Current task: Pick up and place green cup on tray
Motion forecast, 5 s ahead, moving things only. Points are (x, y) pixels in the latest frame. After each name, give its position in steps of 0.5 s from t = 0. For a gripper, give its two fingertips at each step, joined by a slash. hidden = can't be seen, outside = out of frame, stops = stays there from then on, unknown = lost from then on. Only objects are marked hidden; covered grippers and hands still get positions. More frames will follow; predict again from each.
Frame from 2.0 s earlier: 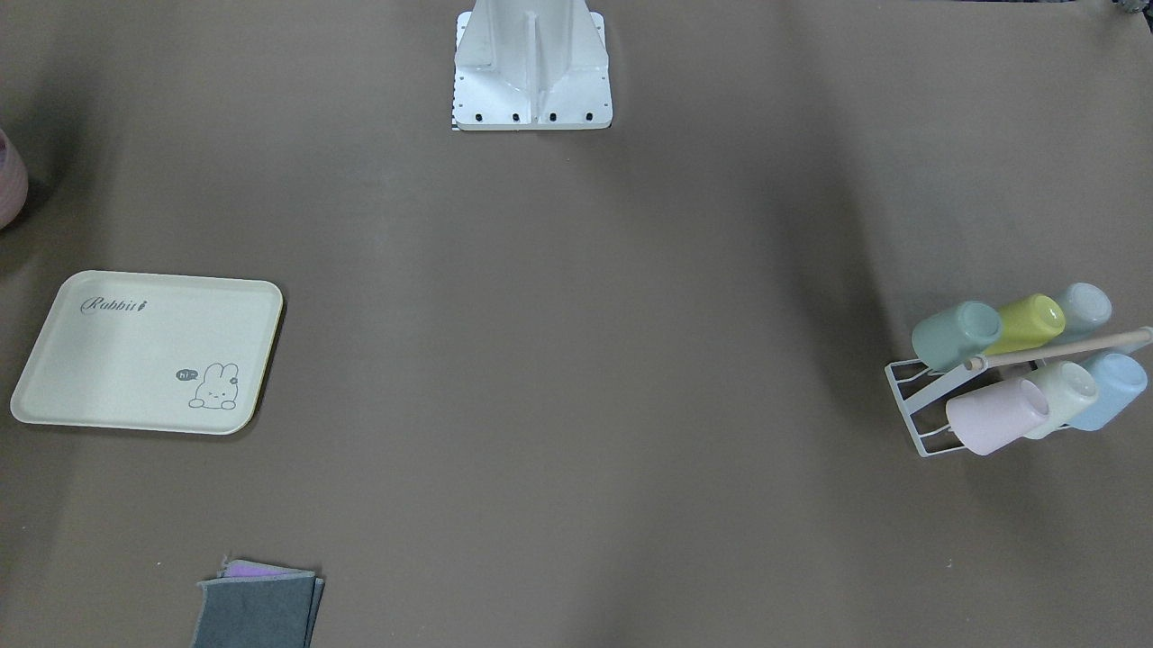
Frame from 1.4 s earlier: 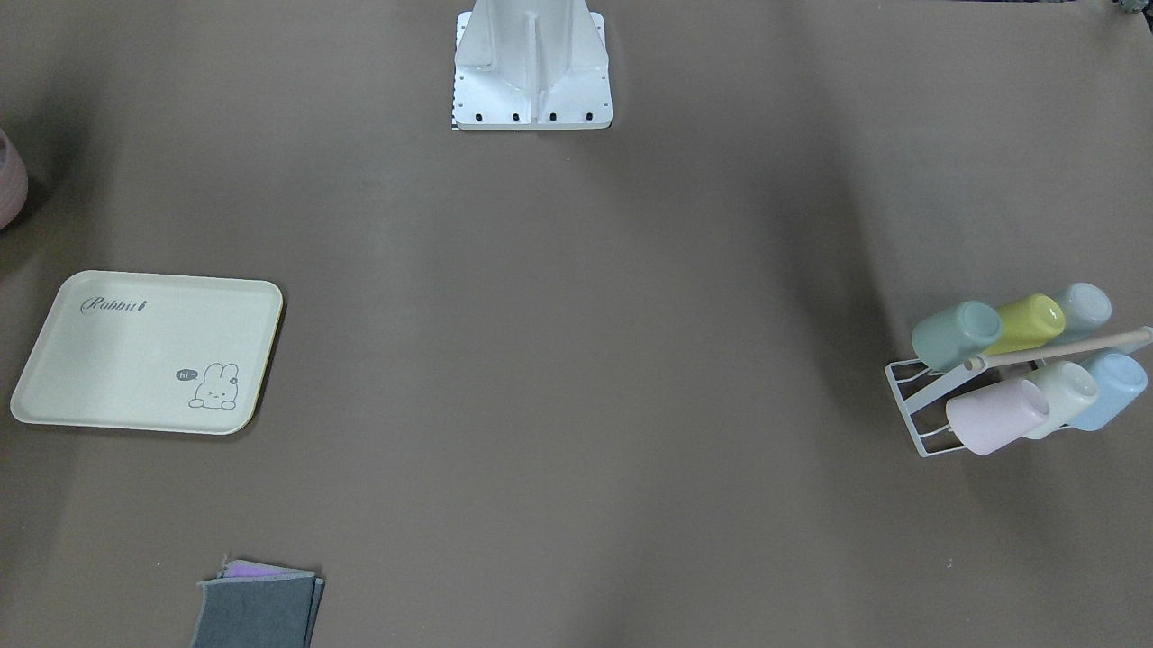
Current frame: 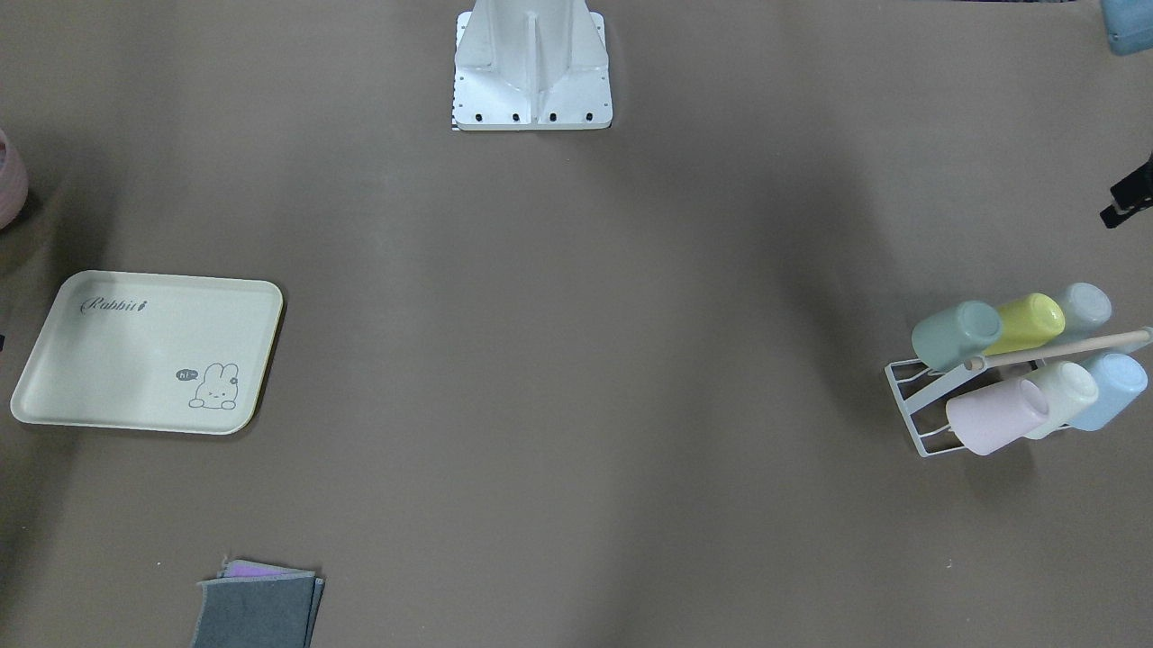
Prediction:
cream rabbit tray: (148, 353) (148, 353) (148, 353) (148, 353) (148, 353) (148, 353) (148, 352) (150, 349) (152, 347) (186, 335) (237, 320)
robot's left gripper: outside/(1113, 223) (1051, 215)/(975, 218) (959, 251)/(884, 229) (995, 303)/(951, 268) (983, 286)/(950, 251) (940, 277)/(940, 248) (921, 287)/(959, 261) (912, 305)/(958, 279) (913, 318)/(963, 291) (915, 336)/(965, 309) (935, 348)/(984, 318)
robot's right gripper: (2, 345)/outside (41, 350)/outside (50, 347)/outside (48, 347)/(10, 345) (57, 344)/(22, 343) (59, 344)/(33, 343) (49, 343)/(43, 343) (49, 342)/(45, 341) (49, 338)/(46, 338) (37, 332)/(35, 333) (58, 318)/(56, 318)

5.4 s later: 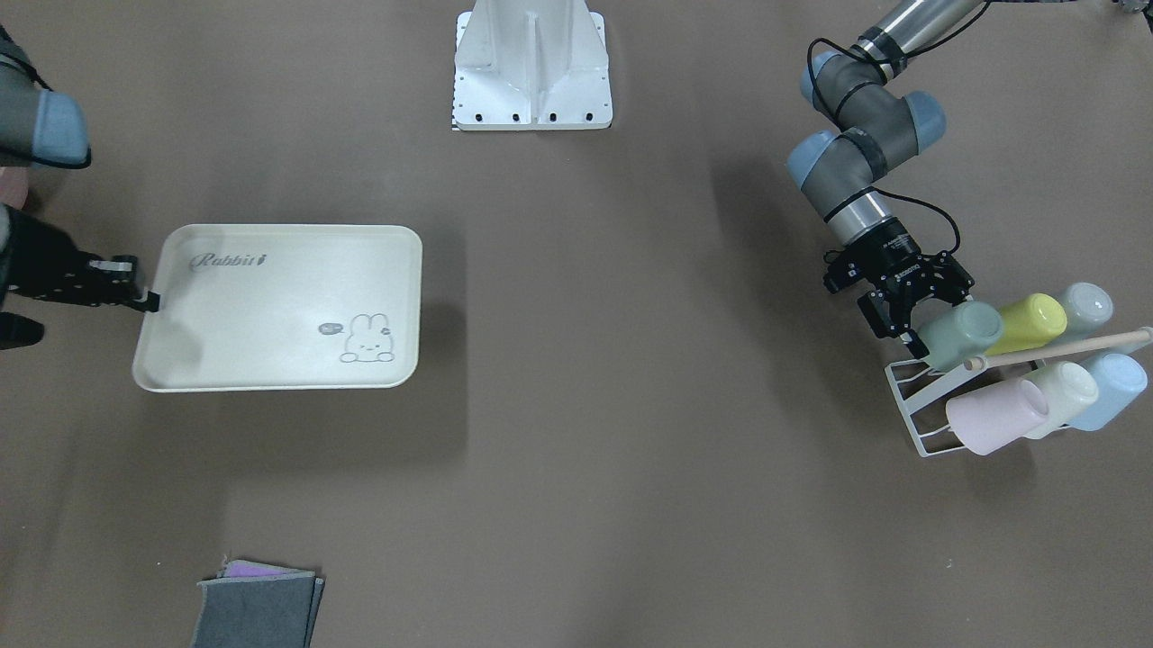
green cup: (957, 335) (958, 335) (988, 309) (1038, 266) (972, 259) (898, 256) (768, 231) (618, 206) (595, 242) (574, 275) (571, 268)
cream rabbit tray: (281, 306) (375, 291) (473, 277) (573, 265) (585, 271) (590, 277) stops
robot's left gripper: (926, 357)/(974, 327) (940, 358)/(984, 331) (981, 332)/(1017, 310) (1028, 285)/(1069, 266) (993, 262)/(1010, 267) (874, 271)/(853, 275) (724, 245)/(691, 229) (609, 226)/(581, 197) (580, 284)/(550, 251) (581, 303)/(551, 270) (576, 293)/(548, 260)
robot's right gripper: (161, 306)/(158, 307) (315, 283)/(312, 284) (422, 275)/(419, 275) (477, 269)/(474, 270) (491, 271)/(487, 272) (473, 294)/(427, 299) (319, 309)/(257, 325) (150, 327)/(85, 339) outside outside outside

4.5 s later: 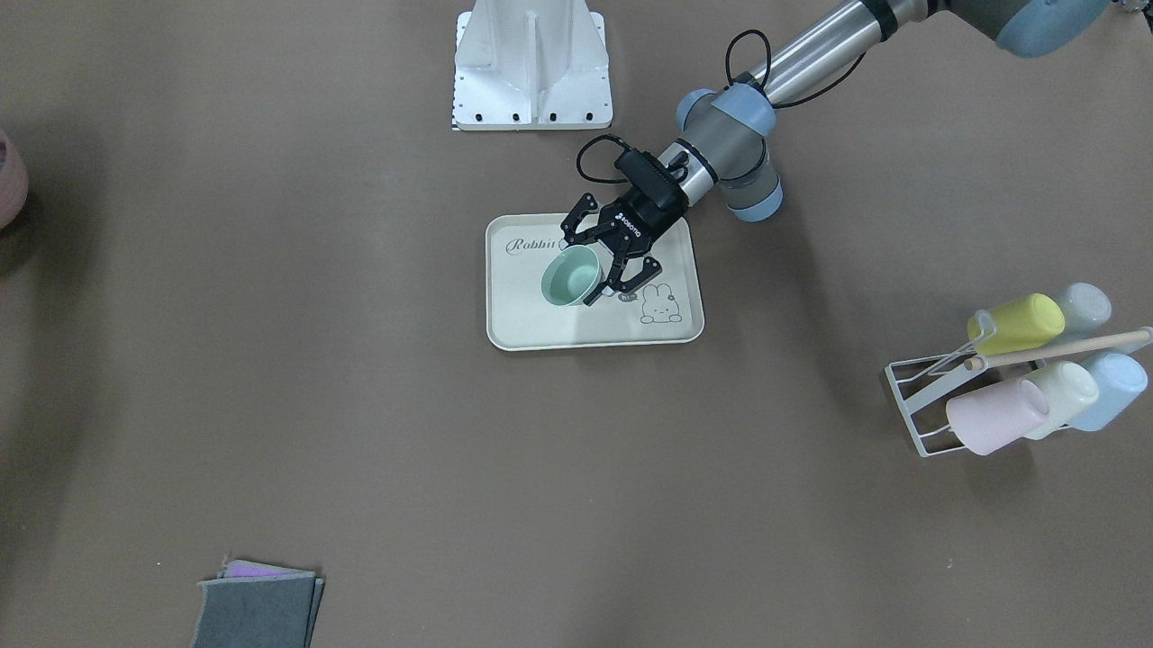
robot's left gripper: (581, 304)/(552, 271) (576, 293)/(548, 260) (573, 288)/(546, 254) (568, 283)/(542, 249) (574, 285)/(541, 242) (581, 283)/(545, 236) (583, 253)/(545, 202) (600, 305)/(543, 261) (878, 448)/(781, 426) outside/(1084, 426) outside

